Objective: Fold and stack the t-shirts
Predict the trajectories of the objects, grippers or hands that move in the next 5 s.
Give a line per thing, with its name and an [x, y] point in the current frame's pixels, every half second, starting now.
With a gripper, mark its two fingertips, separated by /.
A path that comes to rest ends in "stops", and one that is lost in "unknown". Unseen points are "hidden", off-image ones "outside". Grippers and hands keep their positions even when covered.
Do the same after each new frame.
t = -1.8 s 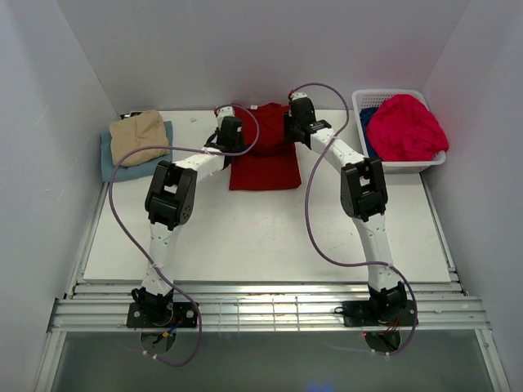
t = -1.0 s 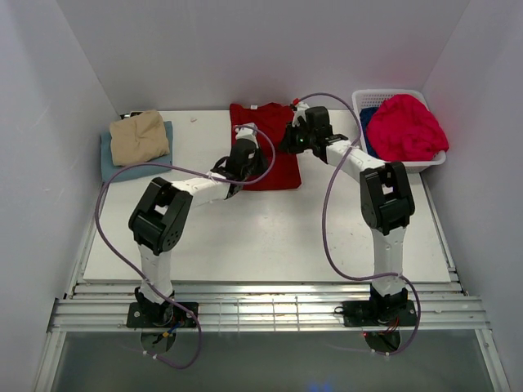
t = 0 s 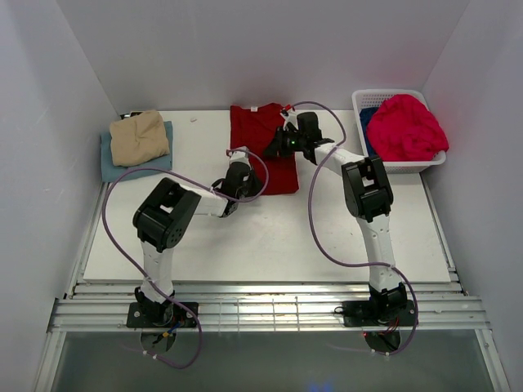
dark red t-shirt: [263, 150] [262, 162] [263, 181] [265, 191] [265, 191] [265, 191] [265, 191] [265, 192] [266, 193] [266, 206] [265, 195]
robot's left gripper: [262, 184]/[262, 184] [261, 199]/[261, 199] [268, 224]/[268, 224] [276, 235]/[276, 235] [233, 224]/[260, 223] [226, 238]/[249, 235] [227, 242]/[249, 240] [235, 240]/[243, 239] [240, 241]/[240, 241] [240, 255]/[240, 255] [240, 225]/[240, 225]
robot's right gripper: [263, 153]/[263, 153] [263, 158]/[263, 158] [268, 167]/[270, 167] [288, 173]/[296, 170] [300, 222]/[313, 218] [301, 230]/[315, 227] [295, 230]/[308, 227] [297, 229]/[302, 228] [298, 233]/[298, 233] [304, 245]/[304, 245] [299, 218]/[299, 218]

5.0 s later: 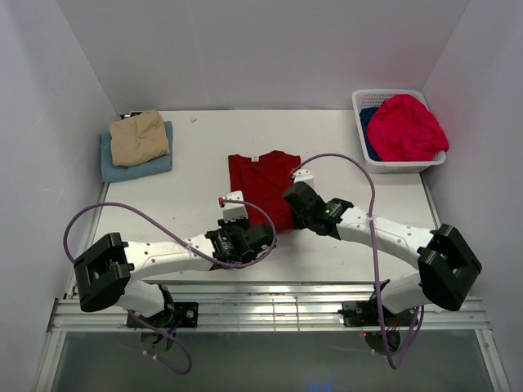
dark red t-shirt: [265, 194] [267, 186] [267, 181] [266, 178] stops
robot's left gripper: [240, 223]/[240, 223] [238, 190]/[238, 190] [237, 177]/[237, 177] [237, 165]/[237, 165] [226, 154]/[244, 152] [249, 146]/[249, 146] [239, 172]/[248, 171] [230, 177]/[247, 175] [215, 186]/[236, 181] [236, 184]/[252, 178] [249, 181]/[263, 175]
robot's right gripper: [299, 216]/[299, 216] [293, 183]/[293, 183] [289, 171]/[289, 171] [287, 160]/[287, 160] [284, 157]/[290, 155] [290, 132]/[292, 132] [267, 174]/[267, 174] [267, 184]/[267, 184] stops

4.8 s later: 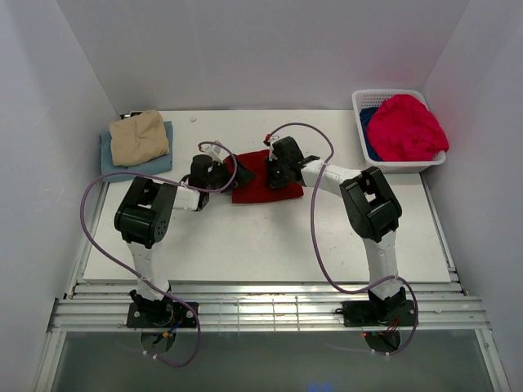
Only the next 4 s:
dark red t-shirt: [265, 176] [266, 177] [268, 178] [264, 174] [230, 148] [202, 136] [180, 130] [160, 123] [151, 120]
robot's left gripper: [241, 183]/[255, 177] [256, 179]/[270, 173] [258, 178]/[266, 175] [251, 179]/[252, 179] [218, 141]/[220, 141] [194, 130]/[195, 130] [174, 111]/[175, 111] [147, 108]/[149, 108] [130, 115]/[131, 115]
robot's right gripper: [268, 184]/[268, 184] [271, 184]/[271, 184] [270, 184]/[270, 184] [274, 185]/[279, 184] [291, 190]/[296, 188] [294, 207]/[299, 205] [291, 210]/[296, 208] [289, 216]/[294, 215] [285, 219]/[289, 217]

